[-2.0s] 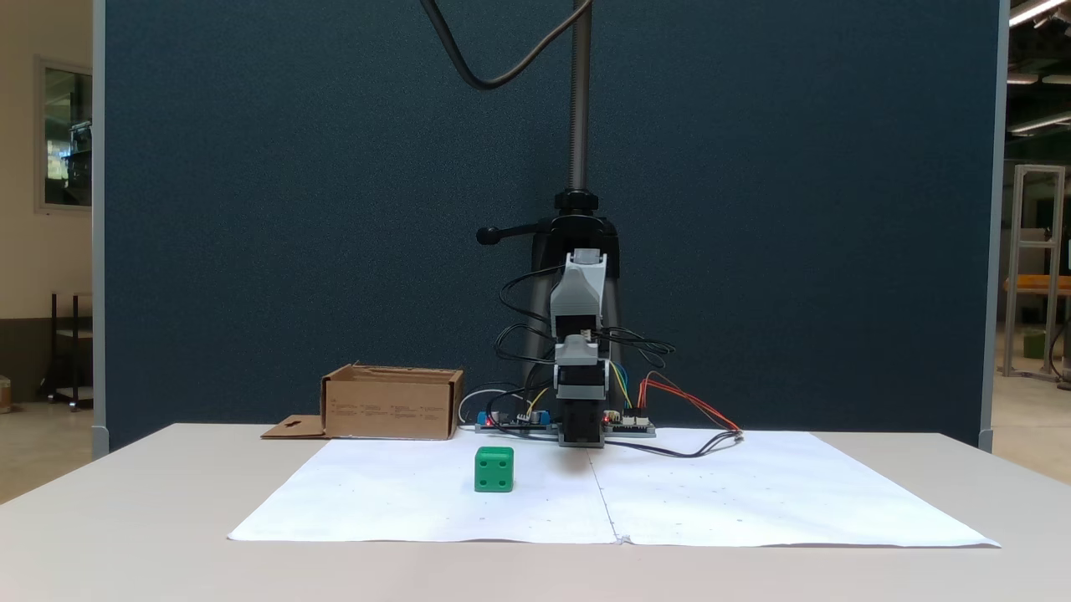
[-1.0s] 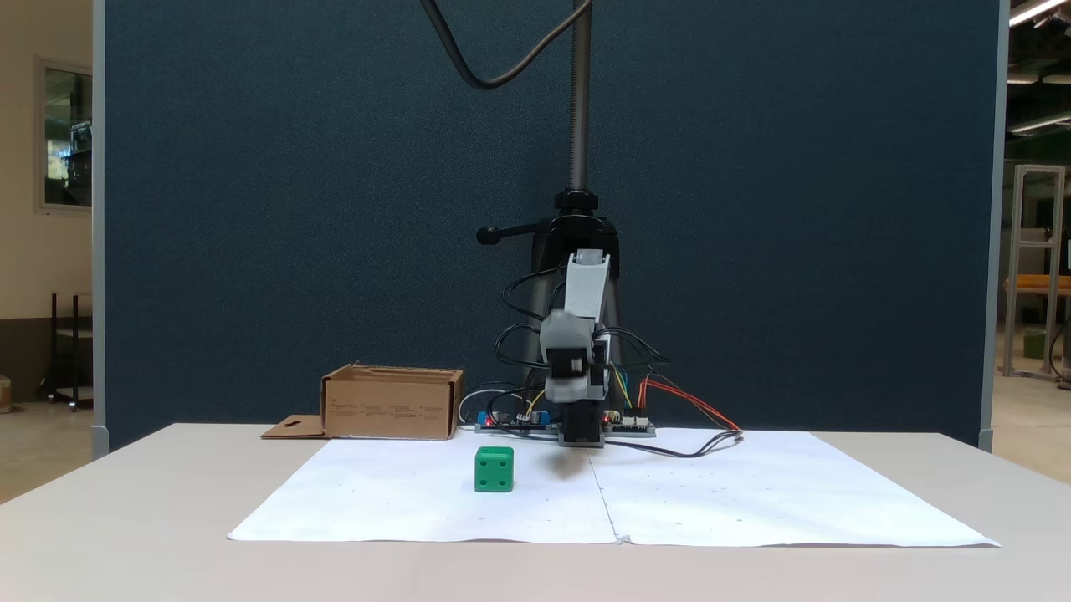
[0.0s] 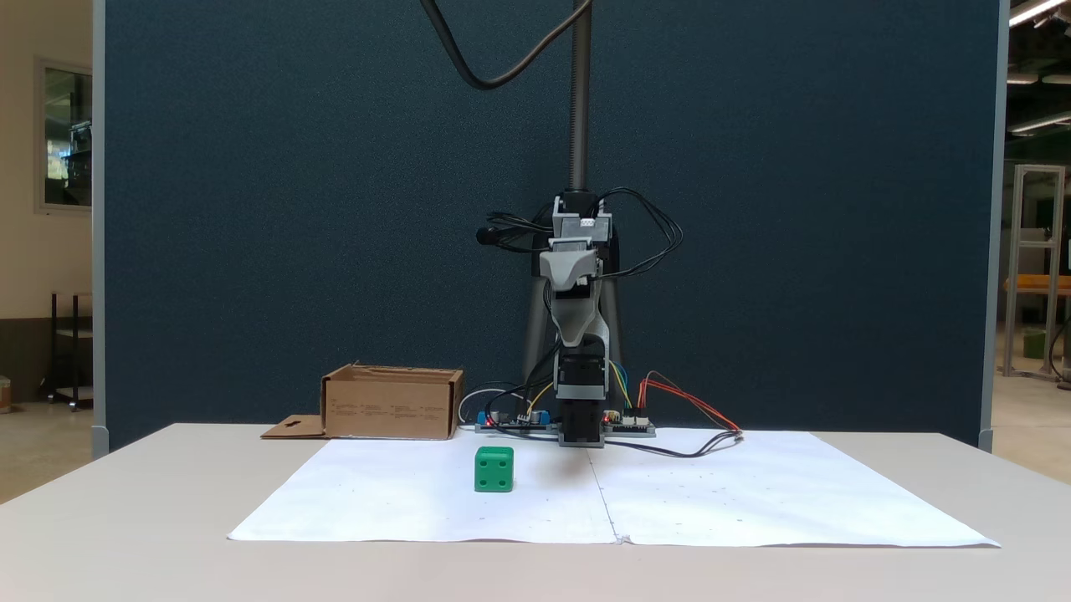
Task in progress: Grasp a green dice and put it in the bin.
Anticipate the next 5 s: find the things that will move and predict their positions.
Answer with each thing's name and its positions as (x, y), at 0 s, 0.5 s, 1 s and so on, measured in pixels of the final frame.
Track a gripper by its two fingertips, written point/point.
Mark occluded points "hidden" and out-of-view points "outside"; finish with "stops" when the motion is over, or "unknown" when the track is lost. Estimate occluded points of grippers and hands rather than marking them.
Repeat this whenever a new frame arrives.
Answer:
robot gripper: (566, 279)/(571, 344) (541, 344)/(559, 358) (524, 350)/(539, 356) (499, 356)/(514, 361) (493, 390)/(509, 389) (497, 401)/(511, 398) (492, 420)/(505, 411) (491, 423)/(505, 415) (488, 441)/(503, 432) (484, 460)/(501, 450) (484, 470)/(500, 459)

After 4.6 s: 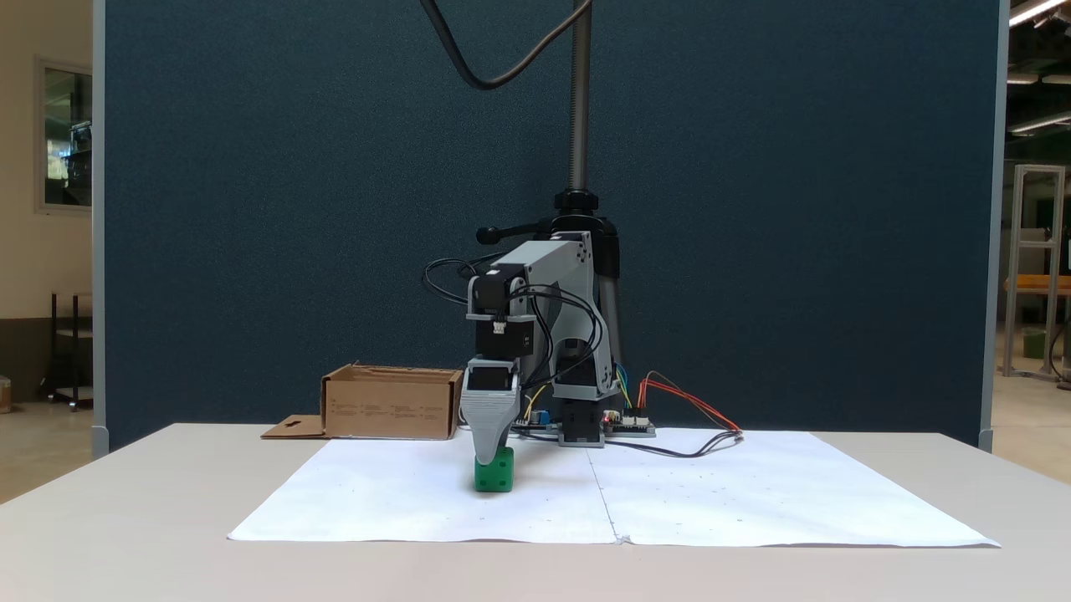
green dice: (494, 468) (494, 468) (494, 468) (494, 468) (487, 440) (465, 370) (397, 326) (389, 368) (385, 393) hidden hidden
robot gripper: (484, 463)/(500, 453) (485, 472)/(500, 460) (485, 479)/(500, 466) (487, 485)/(500, 471) (477, 461)/(491, 448) (449, 388)/(474, 380) (363, 334)/(407, 343) (359, 366)/(407, 370) (347, 365)/(397, 373) (364, 305)/(407, 335) (427, 235)/(458, 289)

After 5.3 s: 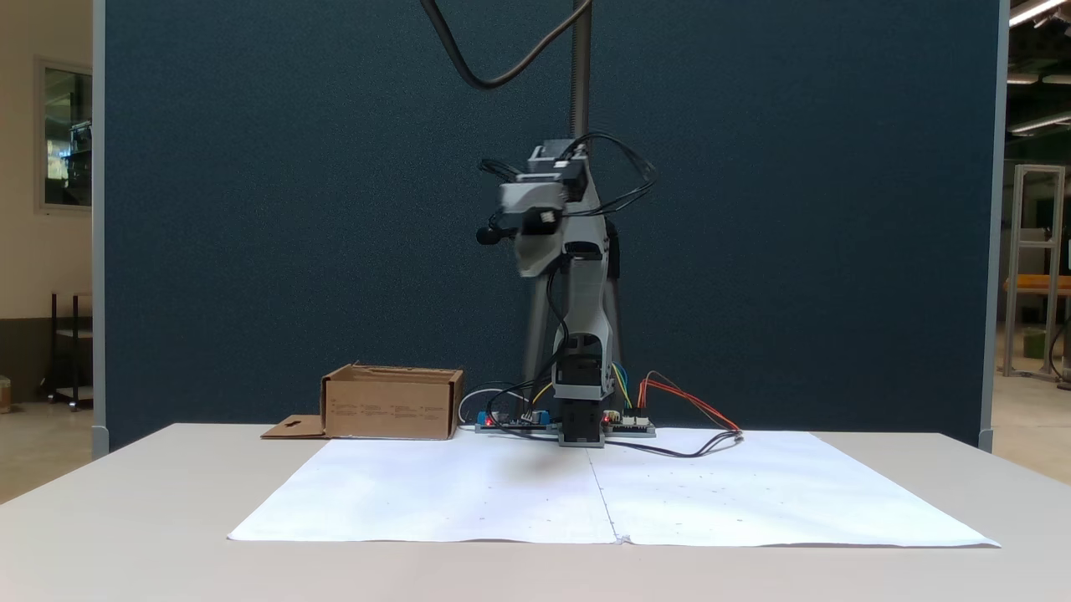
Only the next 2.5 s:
robot gripper: (507, 207)/(525, 274) (599, 236)/(597, 301) (577, 365)/(577, 413) (579, 421)/(579, 467) (582, 393)/(582, 456) (589, 299)/(592, 314)

